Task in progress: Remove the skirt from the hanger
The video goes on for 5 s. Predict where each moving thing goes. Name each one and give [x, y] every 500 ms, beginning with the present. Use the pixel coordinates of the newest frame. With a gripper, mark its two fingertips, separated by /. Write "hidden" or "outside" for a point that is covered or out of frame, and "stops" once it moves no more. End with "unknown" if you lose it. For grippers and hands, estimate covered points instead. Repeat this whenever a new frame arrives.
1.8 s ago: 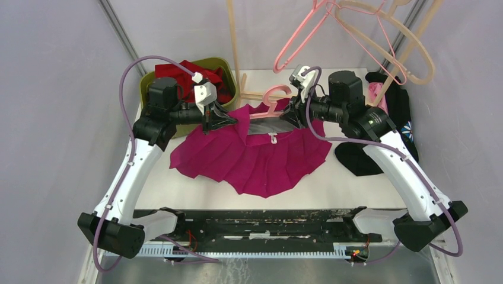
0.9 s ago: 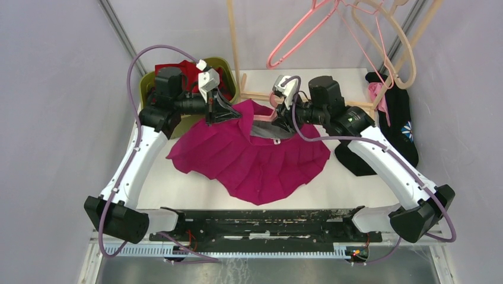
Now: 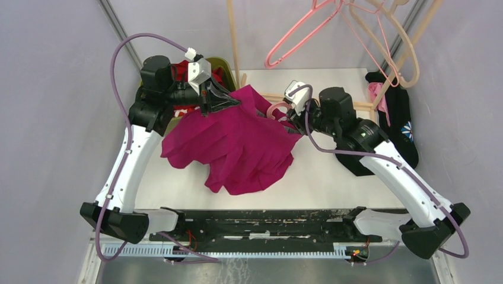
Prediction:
magenta pleated skirt: [234, 140] [234, 141] [233, 142] [240, 140] [249, 137] [259, 131] [261, 127] [260, 125] [260, 123] [253, 118] [254, 118]
pink plastic hanger: [262, 121] [262, 121] [262, 121] [266, 123] [271, 125] [275, 115] [274, 105] [272, 100] [274, 100] [273, 94] [274, 91]
robot's left gripper: [241, 101]/[241, 101] [241, 102]/[241, 102] [240, 103]/[240, 104] [240, 102]/[240, 103] [240, 104]/[241, 105] [242, 86]/[242, 86] [228, 90]/[228, 91] [232, 88]/[232, 88] [224, 115]/[224, 116] [219, 73]/[219, 73] [221, 71]/[221, 71]
robot's right gripper: [288, 120]/[293, 113] [289, 116]/[296, 103] [278, 116]/[285, 102] [275, 114]/[275, 114] [288, 118]/[288, 117] [302, 124]/[302, 124] [311, 110]/[311, 109] [297, 104]/[297, 104] [305, 104]/[305, 104] [308, 109]/[308, 108] [309, 108]/[309, 108]

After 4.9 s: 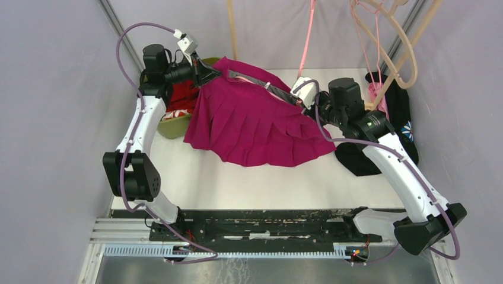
magenta pleated skirt: [253, 117] [263, 125] [262, 133] [221, 108] [180, 70] [181, 73] [180, 78] [179, 82] [179, 86] [182, 90] [186, 92]
pink plastic hanger: [273, 93] [281, 72] [275, 32] [272, 30] [270, 37] [279, 39] [278, 41] [277, 42] [277, 48] [276, 52] [273, 66]
robot's left gripper: [220, 72]/[221, 72] [221, 87]/[221, 87] [250, 95]/[250, 95] [206, 36]/[207, 36] outside outside outside [176, 32]/[176, 32] [194, 68]/[195, 68] [199, 83]/[207, 85] [198, 42]/[211, 57]
robot's right gripper: [309, 108]/[309, 108] [317, 90]/[318, 90] [296, 45]/[297, 45] [298, 43]/[299, 43] [298, 52]/[298, 51] [304, 52]/[304, 52] [307, 51]/[307, 51] [302, 55]/[303, 55] [300, 60]/[301, 60] [302, 63]/[302, 63] [303, 84]/[303, 84]

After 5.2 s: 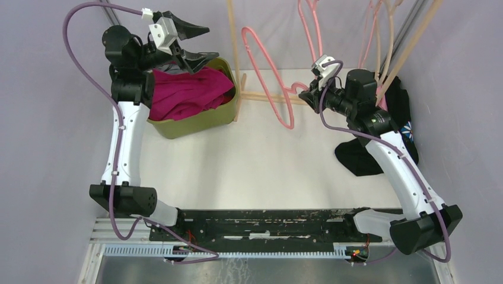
pink plastic hanger: [271, 79] [266, 97] [262, 110] [261, 110] [265, 114] [270, 114] [278, 110] [284, 105] [282, 94] [275, 81] [267, 68]
robot's left gripper: [210, 30]/[219, 53] [230, 51]/[230, 74] [236, 79]/[232, 95] [242, 72]/[237, 90] [245, 82]/[239, 98] [246, 89]/[241, 103] [245, 101]/[240, 112] [246, 98]/[244, 104] [247, 80]/[244, 85] [236, 62]/[234, 67] [212, 19]/[212, 19]
robot's right gripper: [300, 94]/[300, 94] [293, 114]/[293, 114] [289, 113]/[289, 113] [288, 114]/[288, 113] [287, 114]/[287, 113] [291, 107]/[291, 107] [286, 92]/[287, 92] [277, 83]/[277, 83] [274, 70]/[274, 70] [271, 59]/[271, 59] [268, 51]/[268, 51]

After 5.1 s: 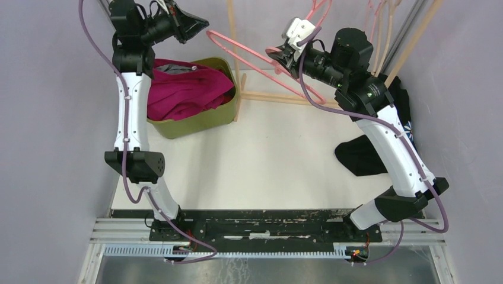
pink plastic hanger: [266, 66] [268, 76] [271, 89] [273, 98] [274, 105] [270, 101] [269, 97] [262, 92] [258, 88] stops
robot's left gripper: [210, 22]/[210, 22] [228, 72]/[228, 72] [222, 82]/[222, 82] [238, 91]/[238, 91] [240, 84]/[240, 85] [231, 70]/[231, 71] [230, 75]/[230, 76] [209, 70]/[209, 71] [201, 35]/[202, 36] [197, 61]/[199, 61] [205, 67]/[205, 67]
robot's right gripper: [269, 51]/[269, 51] [267, 60]/[267, 59] [269, 76]/[269, 76] [266, 81]/[266, 81] [267, 86]/[267, 86] [264, 84]/[265, 83] [265, 78]/[265, 78] [256, 75]/[256, 75] [251, 68]/[251, 67] [249, 69]/[249, 68] [249, 72]/[249, 71]

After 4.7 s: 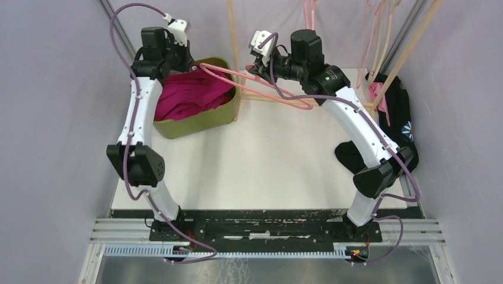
pink plastic hanger: [257, 85] [258, 90] [262, 103] [258, 110] [258, 112] [260, 111] [261, 112] [255, 116] [251, 119] [254, 116] [256, 112]
robot's left gripper: [194, 61]/[194, 61] [218, 81]/[218, 81] [219, 88]/[219, 89] [224, 89]/[224, 90] [225, 99]/[226, 100] [228, 106]/[228, 106] [229, 97]/[230, 99] [225, 87]/[232, 106] [228, 91]/[234, 111] [233, 107]/[236, 120] [238, 110]/[240, 119]
robot's right gripper: [249, 69]/[249, 68] [249, 74]/[249, 73] [252, 85]/[252, 85] [252, 97]/[253, 96] [249, 94]/[249, 94] [246, 86]/[246, 86] [249, 93]/[249, 93] [248, 95]/[248, 95] [243, 105]/[243, 104] [244, 99]/[244, 99] [247, 91]/[247, 91]

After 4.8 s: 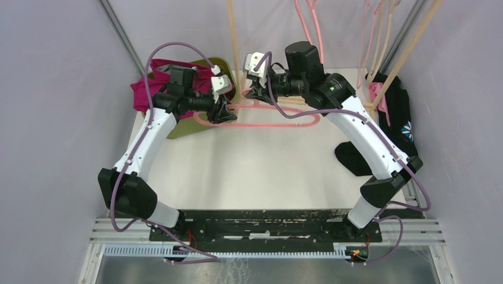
pink plastic hanger: [256, 114] [255, 110] [253, 105] [255, 103] [261, 95] [261, 94] [262, 96] [260, 97] [255, 84] [251, 71] [246, 58]
robot's left gripper: [235, 109]/[238, 118] [232, 102]/[237, 110] [235, 111]/[238, 120] [229, 105]/[233, 114] [227, 76]/[232, 91] [225, 81]/[228, 92] [226, 91]/[230, 102] [227, 110]/[227, 110] [229, 107]/[230, 107] [225, 103]/[225, 103] [222, 89]/[222, 90]
robot's right gripper: [245, 94]/[245, 94] [246, 85]/[246, 85] [246, 78]/[246, 78] [242, 74]/[243, 74] [243, 80]/[243, 80] [244, 84]/[245, 83] [247, 85]/[247, 85] [249, 79]/[249, 78] [249, 71]/[249, 70] [252, 80]/[259, 59] [271, 68]/[287, 43]

